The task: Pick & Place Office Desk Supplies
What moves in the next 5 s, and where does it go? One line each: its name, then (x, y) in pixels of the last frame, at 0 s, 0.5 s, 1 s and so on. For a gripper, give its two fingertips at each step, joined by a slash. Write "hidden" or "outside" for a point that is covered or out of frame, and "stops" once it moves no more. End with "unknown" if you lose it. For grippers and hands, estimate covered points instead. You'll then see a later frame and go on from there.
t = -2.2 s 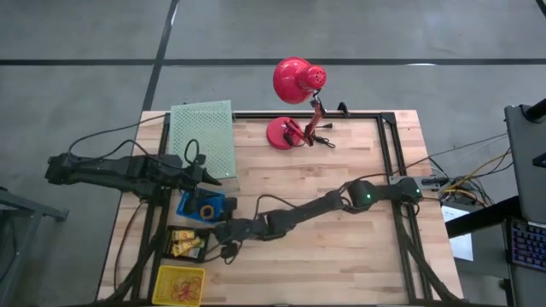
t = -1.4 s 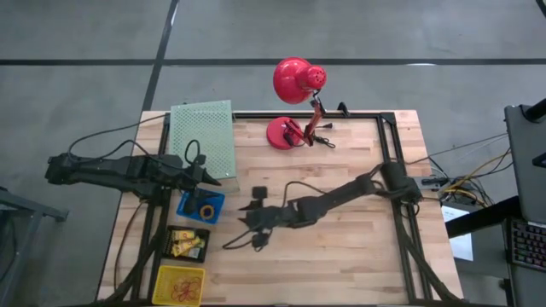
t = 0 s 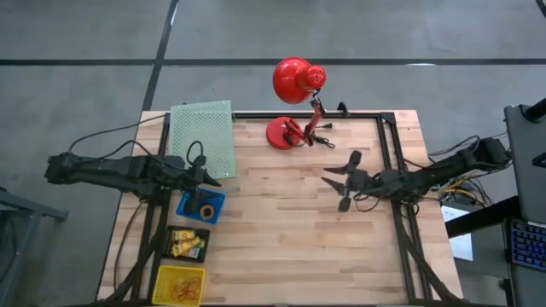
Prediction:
robot's left gripper: (221, 186)/(220, 196) (221, 186)/(220, 196) (221, 186)/(220, 196) (221, 186)/(220, 196) (221, 186)/(220, 196) (221, 186)/(220, 196) (221, 186)/(220, 196) (221, 188)/(219, 198) (221, 198)/(219, 209) (204, 216)/(202, 228) (199, 216)/(198, 226)
robot's right gripper: (320, 177)/(322, 170) (336, 179)/(337, 172) (341, 180)/(342, 174) (346, 181)/(347, 174) (347, 174)/(349, 168) (347, 179)/(348, 172) stops

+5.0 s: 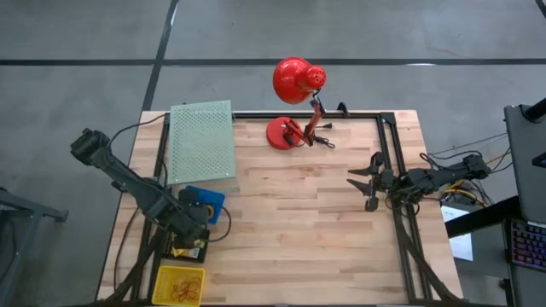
blue plastic basket: (200, 206) (200, 206) (200, 206) (200, 205) (198, 205) (200, 206) (204, 206) (211, 202) (210, 180) (203, 147) (201, 124)
roll of tape: (207, 211) (207, 211) (207, 211) (207, 211) (206, 210) (208, 210) (213, 210) (221, 208) (222, 183) (213, 145) hidden
robot's left gripper: (199, 216)/(198, 226) (198, 213)/(197, 222) (198, 214)/(198, 222) (199, 218)/(199, 220) (199, 219)/(199, 219) (201, 215)/(201, 216) (205, 219)/(205, 219) (213, 222)/(213, 222) (216, 185)/(216, 186) (206, 156)/(206, 157) (209, 132)/(210, 133)

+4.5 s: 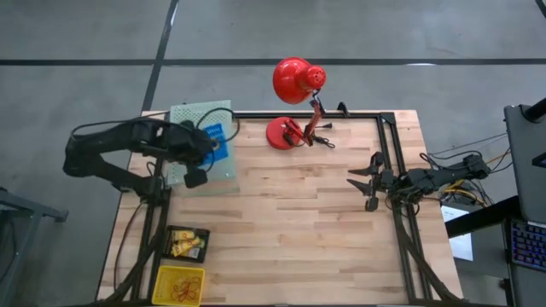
blue plastic basket: (203, 147) (201, 124) (198, 105) (196, 102) (203, 106) (206, 105) (202, 101) stops
roll of tape: (213, 145) hidden hidden hidden (215, 108) (217, 107) hidden (212, 107) stops
robot's left gripper: (206, 156)/(206, 157) (209, 132)/(210, 133) (203, 115)/(203, 116) (202, 111)/(202, 112) (205, 118)/(205, 119) (207, 114)/(207, 115) (206, 114)/(206, 115) (204, 113)/(204, 114) (203, 115)/(203, 117) (202, 114)/(203, 119) (201, 111)/(201, 121)

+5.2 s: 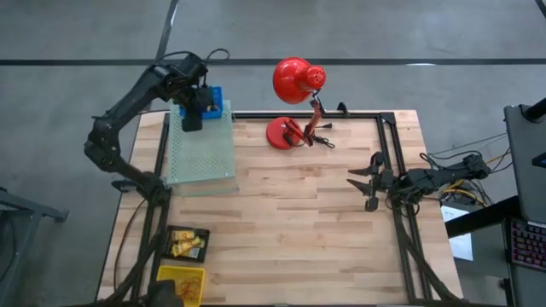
robot's left gripper: (200, 107)/(200, 117) (206, 121)/(208, 131) (210, 171)/(211, 182) (195, 203)/(197, 214) (196, 203)/(198, 215) (195, 206)/(197, 217) (203, 215)/(204, 226) (203, 220)/(204, 231) (201, 225)/(201, 235) (201, 227)/(201, 232) (205, 226)/(205, 226)

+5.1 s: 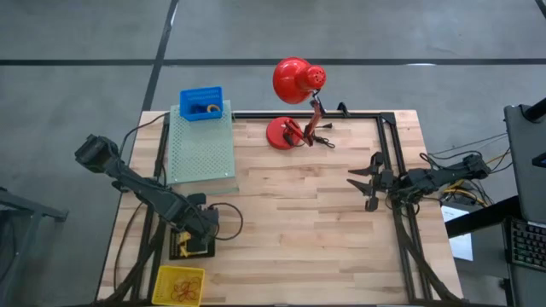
black basket with yellow glue tubes: (192, 242) (204, 236) (206, 235) (208, 235) (207, 232) (205, 230) (203, 227) (203, 220) (202, 205) (203, 189) (207, 173)
robot's left gripper: (206, 225)/(206, 226) (217, 218)/(217, 218) (218, 218)/(218, 219) (221, 218)/(221, 219) (220, 222)/(220, 223) (219, 222)/(219, 222) (216, 213)/(216, 215) (216, 202)/(216, 203) (212, 192)/(212, 192) (213, 167)/(213, 167) (209, 152)/(210, 152)

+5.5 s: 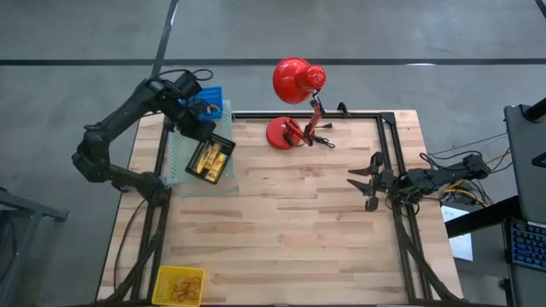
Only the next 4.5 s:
black basket with yellow glue tubes: (210, 158) (210, 158) (211, 158) (211, 159) (211, 159) (211, 159) (211, 159) (211, 159) (207, 156) (201, 150)
robot's left gripper: (204, 141)/(205, 142) (202, 140)/(205, 141) (200, 133)/(204, 134) (204, 136)/(207, 139) (212, 167)/(216, 171) (219, 166)/(223, 170) (220, 167)/(224, 171) (222, 168)/(226, 172) (219, 170)/(219, 170) (206, 158)/(207, 159)

